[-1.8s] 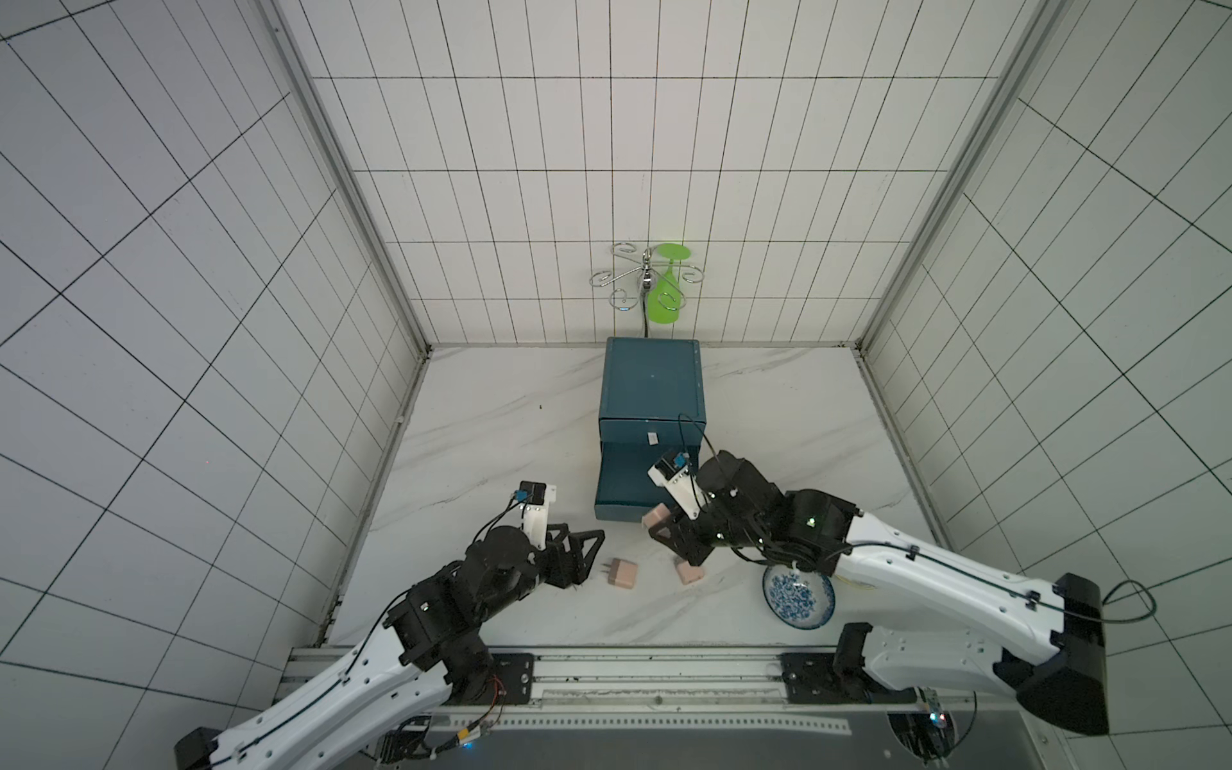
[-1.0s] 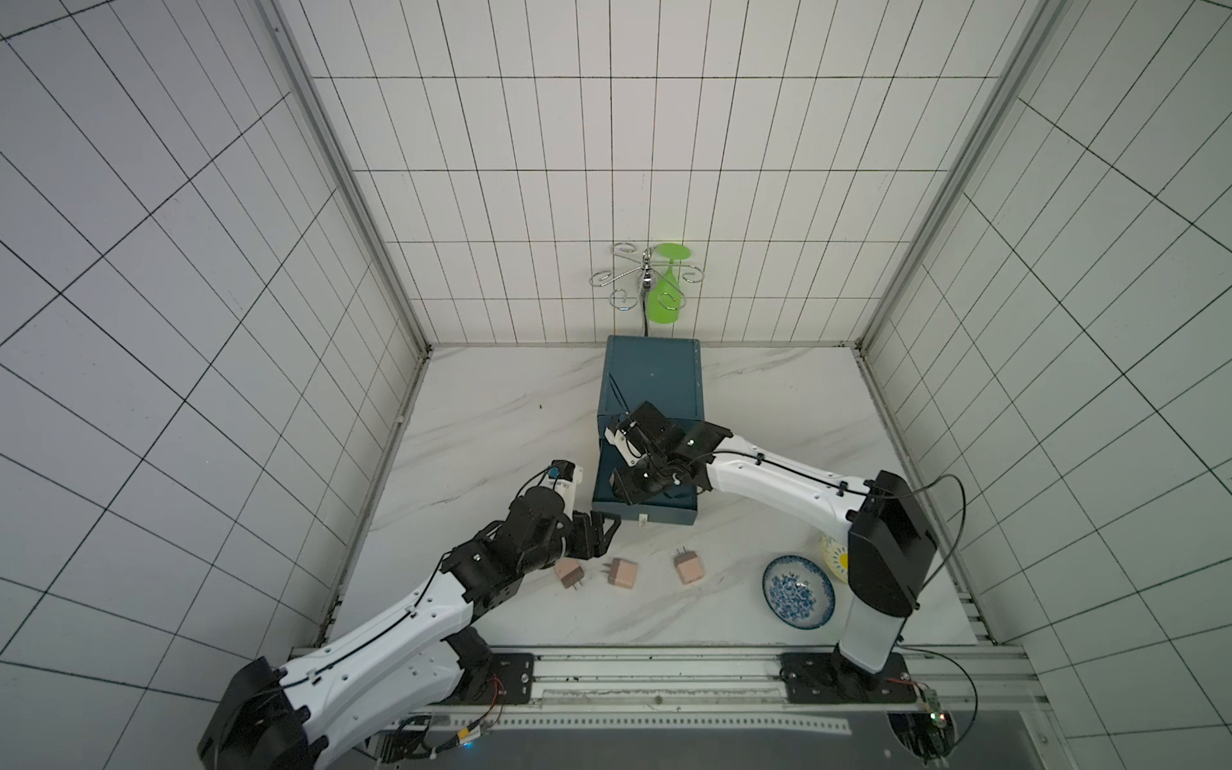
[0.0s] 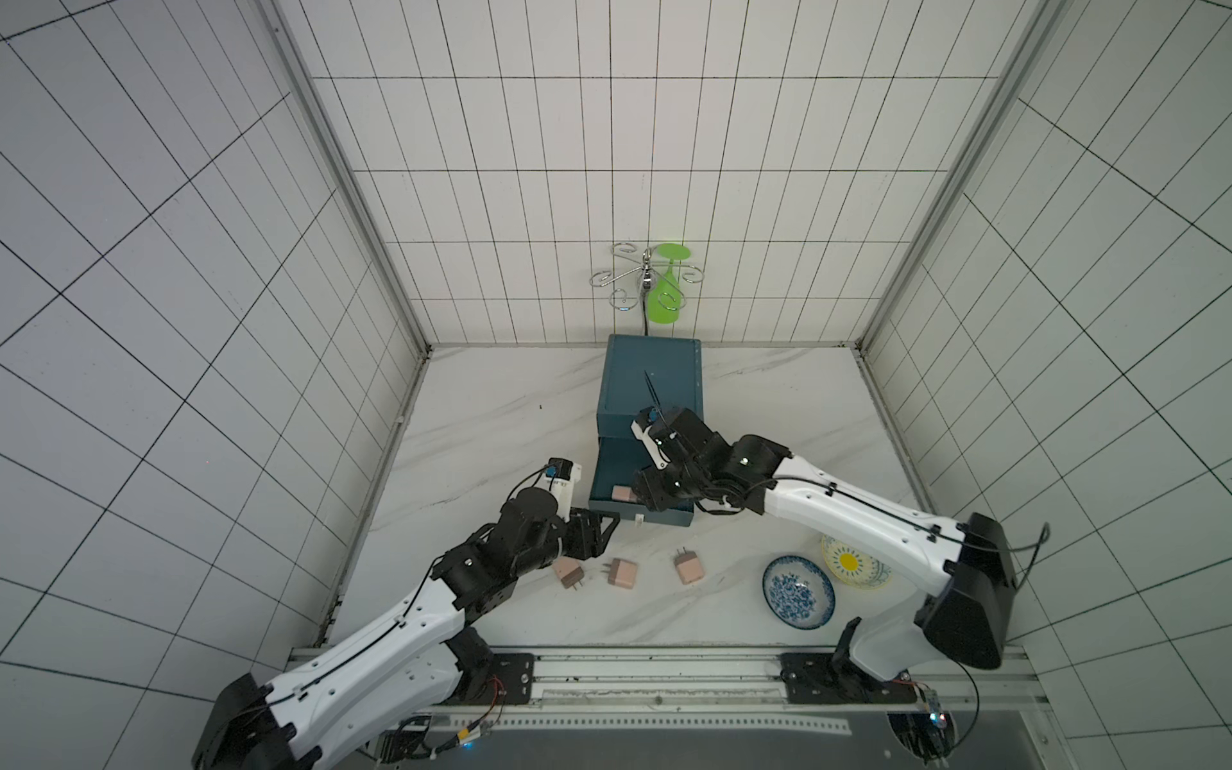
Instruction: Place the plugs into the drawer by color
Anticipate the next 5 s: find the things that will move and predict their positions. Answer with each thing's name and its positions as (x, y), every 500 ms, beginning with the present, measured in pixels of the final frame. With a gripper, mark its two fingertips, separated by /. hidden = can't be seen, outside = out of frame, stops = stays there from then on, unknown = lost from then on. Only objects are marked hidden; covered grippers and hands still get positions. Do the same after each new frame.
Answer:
pink plug: (689, 568) hidden hidden hidden hidden (664, 485) hidden hidden hidden hidden (668, 487)
robot's left gripper: (589, 512)/(618, 516) (591, 513)/(619, 519) (591, 513)/(619, 519) (592, 516)/(620, 522) (593, 516)/(620, 523) (590, 519)/(619, 525) (593, 528)/(623, 533) (593, 528)/(623, 532) (588, 533)/(619, 536) (559, 557)/(595, 557) (546, 567)/(585, 566)
robot's right gripper: (633, 490)/(656, 479) (676, 580)/(712, 558) (666, 574)/(700, 557) (678, 572)/(697, 563) (654, 580)/(673, 568) (656, 495)/(676, 490) (663, 489)/(683, 484) (661, 487)/(681, 482) (661, 486)/(682, 481) (653, 488)/(682, 480) (677, 481)/(709, 472)

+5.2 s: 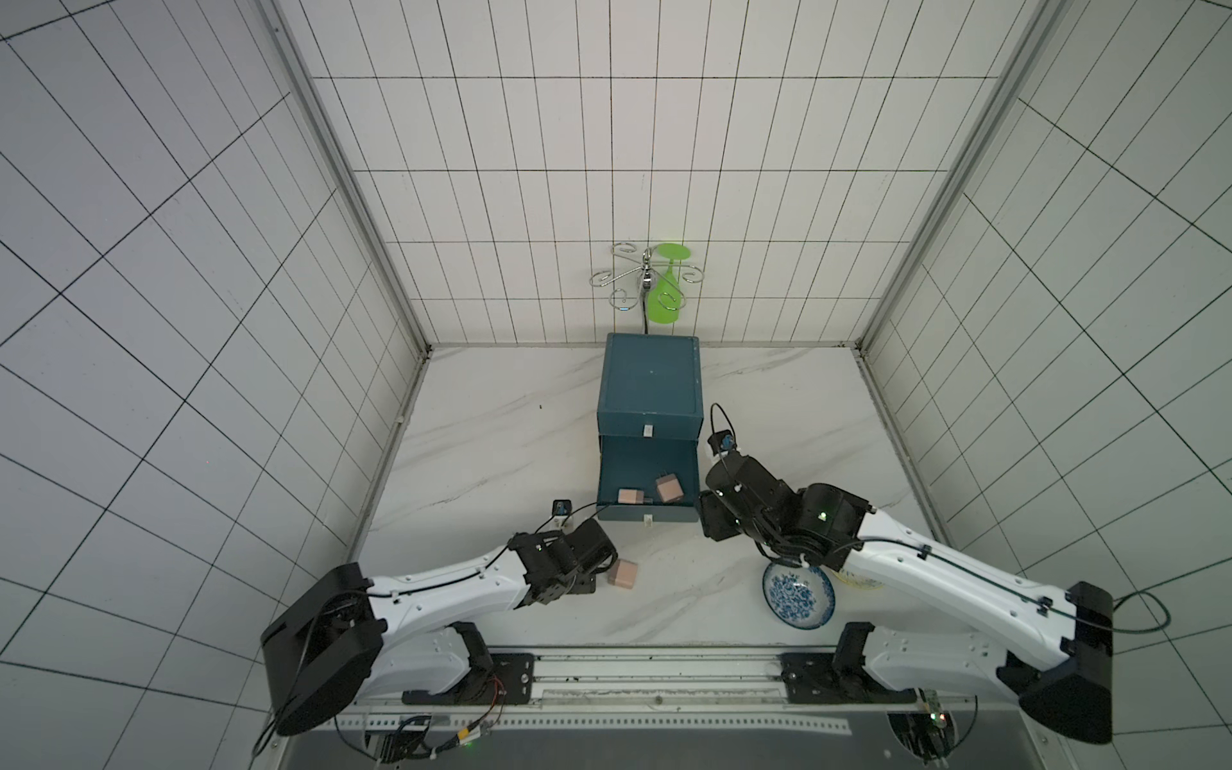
pink plug: hidden hidden (599, 547) hidden hidden hidden hidden (637, 479) stops
pink plug: (622, 572) (622, 572) (622, 572) (622, 572) (622, 572) (622, 572) (622, 572) (622, 572) (622, 572) (616, 570) (626, 531)
robot's left gripper: (549, 570)/(586, 569) (557, 572)/(580, 572) (586, 558)/(607, 558) (618, 491)/(641, 494) (634, 481)/(656, 485) (628, 478)/(649, 481) (623, 476)/(656, 481) (600, 468)/(635, 468) (570, 474)/(604, 471) (577, 475)/(610, 472) (580, 475)/(609, 473)
robot's right gripper: (696, 503)/(728, 493) (720, 517)/(751, 507) (689, 573)/(710, 554) (713, 548)/(738, 531) (730, 541)/(758, 528) (725, 545)/(754, 531) (723, 547)/(751, 534) (657, 600)/(683, 570) (620, 593)/(646, 562) (617, 586)/(629, 570) (624, 549)/(638, 534)

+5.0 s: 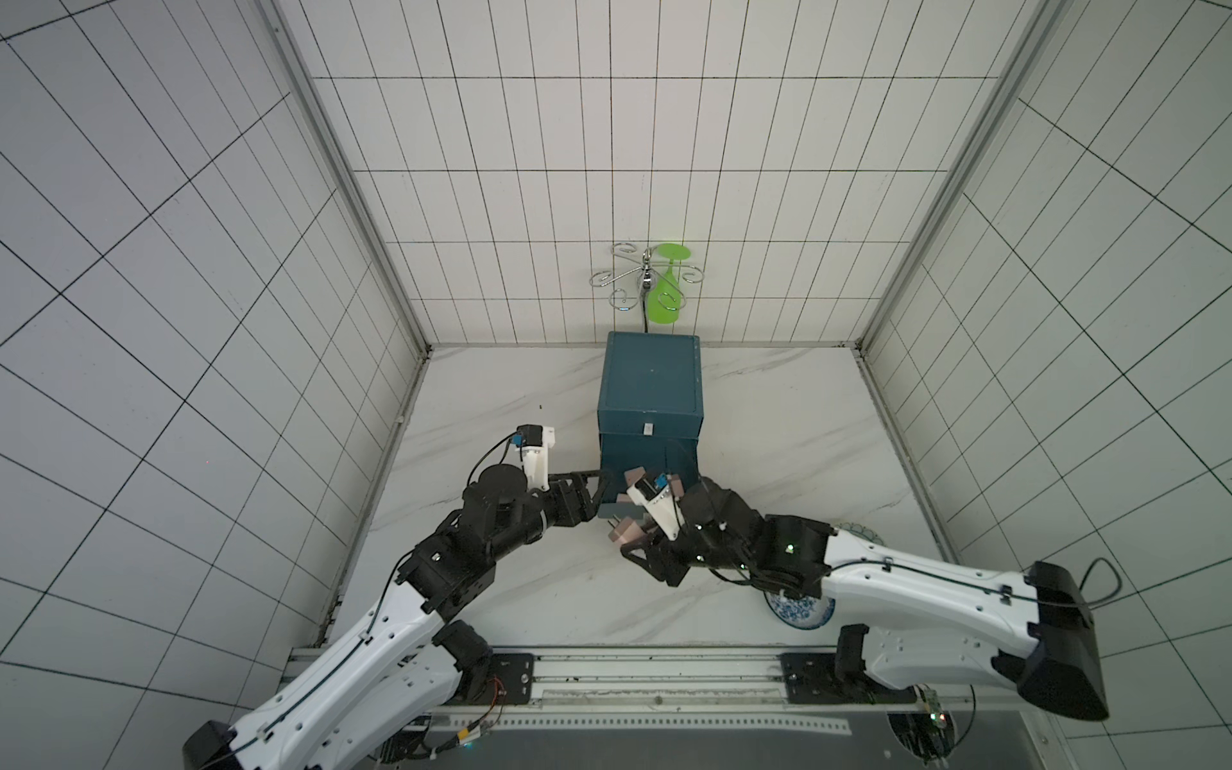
pink plug: (670, 487) (670, 487) hidden hidden (670, 487) (670, 487) hidden hidden hidden (673, 437) (670, 424)
pink plug: (626, 531) (660, 475) hidden hidden hidden (653, 466) hidden hidden hidden (656, 425) hidden
teal drawer: (649, 479) (649, 479) (649, 479) (648, 478) (647, 475) (647, 475) (647, 475) (647, 474) (649, 456) (652, 427) (650, 410)
robot's left gripper: (580, 475)/(609, 473) (592, 478)/(617, 474) (586, 482)/(612, 478) (591, 482)/(618, 478) (594, 483)/(620, 479) (582, 434)/(612, 429) (591, 387)/(613, 386) stops
robot's right gripper: (624, 549)/(638, 534) (656, 492)/(674, 484) (657, 482)/(675, 474) (653, 478)/(670, 470) (650, 478)/(675, 467) (658, 467)/(686, 456) (628, 542)/(645, 525) (634, 525)/(650, 511) (642, 506)/(660, 490) (634, 476)/(653, 460) (627, 452)/(646, 436)

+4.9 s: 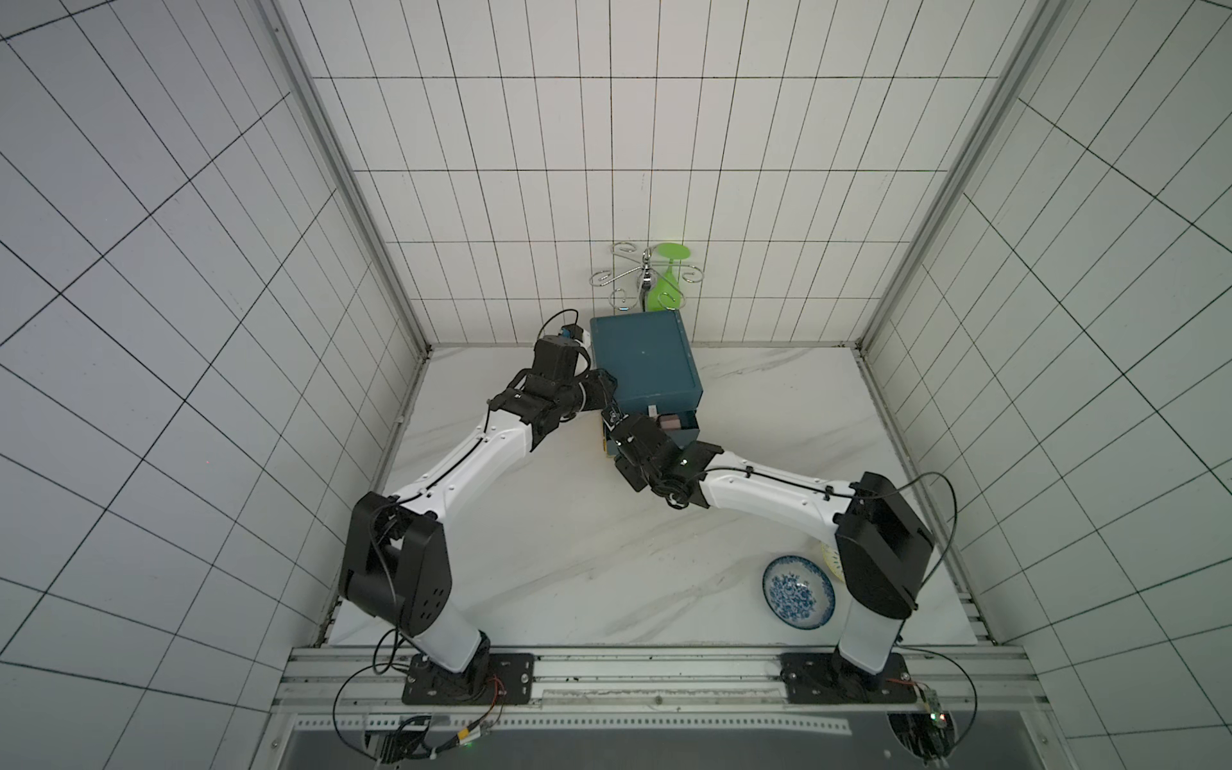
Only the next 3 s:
robot's left gripper: (601, 387)/(618, 385) (602, 392)/(620, 389) (602, 398)/(631, 394) (558, 408)/(602, 399) (456, 438)/(507, 423) (443, 454)/(489, 437) (452, 443)/(497, 429)
robot's right gripper: (627, 454)/(646, 439) (622, 445)/(641, 429) (630, 459)/(651, 438) (648, 421)/(700, 395) (797, 407)/(855, 403) (796, 448)/(844, 450) (812, 440)/(859, 450)

